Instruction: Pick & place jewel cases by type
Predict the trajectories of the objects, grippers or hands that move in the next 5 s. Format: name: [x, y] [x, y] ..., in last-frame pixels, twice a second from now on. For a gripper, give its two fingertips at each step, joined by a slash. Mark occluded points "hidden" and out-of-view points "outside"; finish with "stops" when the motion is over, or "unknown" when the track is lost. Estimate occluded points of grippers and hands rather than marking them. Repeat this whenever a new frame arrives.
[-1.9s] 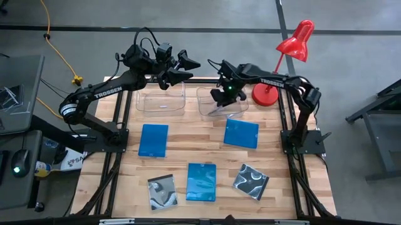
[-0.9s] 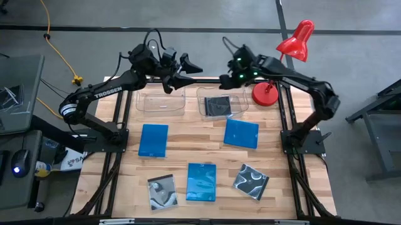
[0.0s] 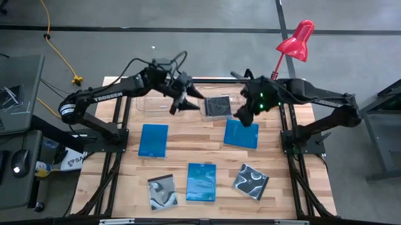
robot's left gripper: [203, 99]/[199, 109] [203, 118]/[201, 130] [211, 135]/[208, 146] [214, 146]/[210, 155] [215, 153]/[209, 162] [219, 165]/[214, 173] [225, 170]/[220, 179] [225, 181]/[222, 191] [229, 184]/[226, 193] [229, 162]/[230, 171] [230, 147]/[230, 155]
robot's right gripper: [234, 117]/[237, 113] [242, 133]/[246, 129] [254, 153]/[260, 151] [255, 167]/[261, 165] [268, 191]/[276, 189] [269, 195]/[276, 193] [258, 199]/[264, 195] [275, 206]/[279, 204] [266, 205]/[270, 203] [259, 180]/[264, 178] [248, 136]/[252, 134]

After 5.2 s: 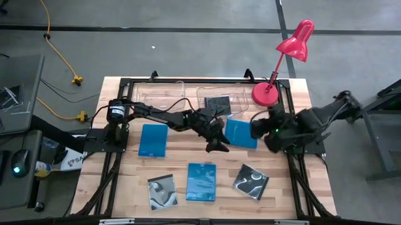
robot's left gripper: [230, 143]/[229, 150] [228, 136]/[228, 142] [217, 131]/[221, 138] [218, 123]/[223, 130] [215, 128]/[222, 134] [219, 137]/[226, 140] [219, 137]/[226, 139] [220, 136]/[227, 138] [220, 136]/[227, 138] [224, 138]/[230, 140] [222, 138]/[229, 141]
robot's right gripper: [254, 121]/[258, 120] [250, 134]/[253, 134] [253, 141]/[256, 142] [257, 143]/[260, 142] [257, 143]/[260, 142] [257, 142]/[260, 142] [257, 139]/[260, 140] [258, 140]/[262, 141] [255, 143]/[261, 145] [254, 140]/[260, 142] [249, 135]/[254, 137]

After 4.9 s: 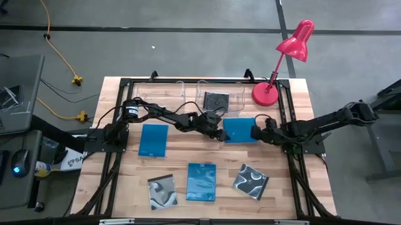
blue plastic pouch: [240, 130] [239, 132] [241, 131] [242, 130] [242, 130] [241, 129] [240, 132] [236, 136] [234, 136] [235, 130] [234, 126]
robot's left gripper: [222, 138]/[229, 141] [221, 139]/[228, 142] [223, 139]/[229, 142] [223, 140]/[229, 143] [223, 140]/[229, 143] [225, 140]/[230, 143] [228, 137]/[232, 142] [232, 124]/[235, 130] [228, 94]/[230, 103] [219, 80]/[219, 91] [204, 65]/[203, 78]
robot's right gripper: [250, 135]/[255, 137] [248, 141]/[252, 142] [241, 139]/[244, 140] [242, 140]/[245, 141] [244, 138]/[246, 139] [244, 138]/[245, 139] [244, 143]/[245, 143] [241, 148]/[241, 148] [240, 150]/[240, 149] [239, 143]/[239, 143] [239, 139]/[239, 138]

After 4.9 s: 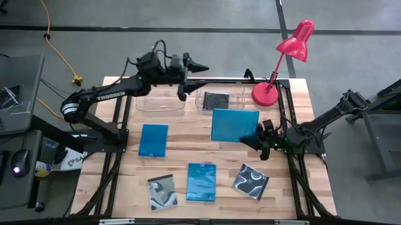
blue plastic pouch: [235, 126] [231, 125] [213, 115] [194, 105] [180, 93] [170, 84] [161, 81] [158, 78] [155, 74] [162, 83] [164, 83]
robot's left gripper: [209, 69]/[207, 82] [191, 64]/[189, 80] [171, 64]/[171, 82] [147, 67]/[151, 83] [131, 76]/[135, 92] [136, 88]/[138, 103] [127, 90]/[129, 104] stops
robot's right gripper: [239, 140]/[239, 139] [235, 139]/[235, 138] [217, 139]/[217, 137] [198, 124]/[198, 123] [188, 107]/[189, 106] [176, 94]/[177, 94] [167, 94]/[168, 94] [164, 78]/[164, 77] [176, 74]/[176, 73] [185, 79]/[184, 79] [183, 82]/[183, 82]

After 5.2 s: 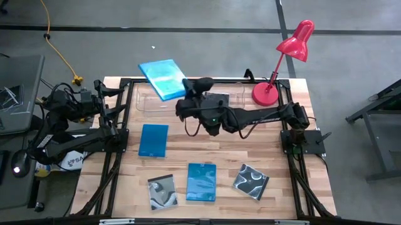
blue plastic pouch: [164, 80] [164, 79] [160, 83] [162, 88] [169, 91] [169, 94] stops
robot's right gripper: [185, 81]/[185, 80] [175, 89]/[176, 88] [164, 95]/[165, 94] [166, 98]/[166, 98] [170, 101]/[171, 101] [171, 103]/[171, 104] [167, 103]/[171, 103] [163, 100]/[166, 100] [168, 104]/[172, 105] [167, 106]/[172, 106] [168, 101]/[173, 101]

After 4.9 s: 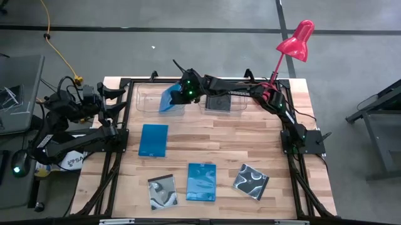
blue plastic pouch: [170, 97] [168, 96] [167, 96] [165, 101] stops
robot's left gripper: [127, 92]/[129, 103] [127, 91]/[129, 102] [127, 91]/[129, 102] [127, 91]/[129, 102] [127, 91]/[129, 102] [128, 92]/[130, 104] [128, 94]/[130, 105] [130, 100]/[129, 112] [131, 103]/[128, 114] [146, 101]/[141, 112] [164, 118]/[161, 130]
robot's right gripper: [170, 103]/[175, 103] [170, 100]/[176, 100] [169, 100]/[174, 100] [172, 101]/[178, 101] [160, 90]/[164, 89] [180, 104]/[184, 98] [204, 127]/[209, 120] [209, 146]/[214, 138] [215, 156]/[220, 148] [223, 158]/[229, 151] [229, 162]/[236, 155]

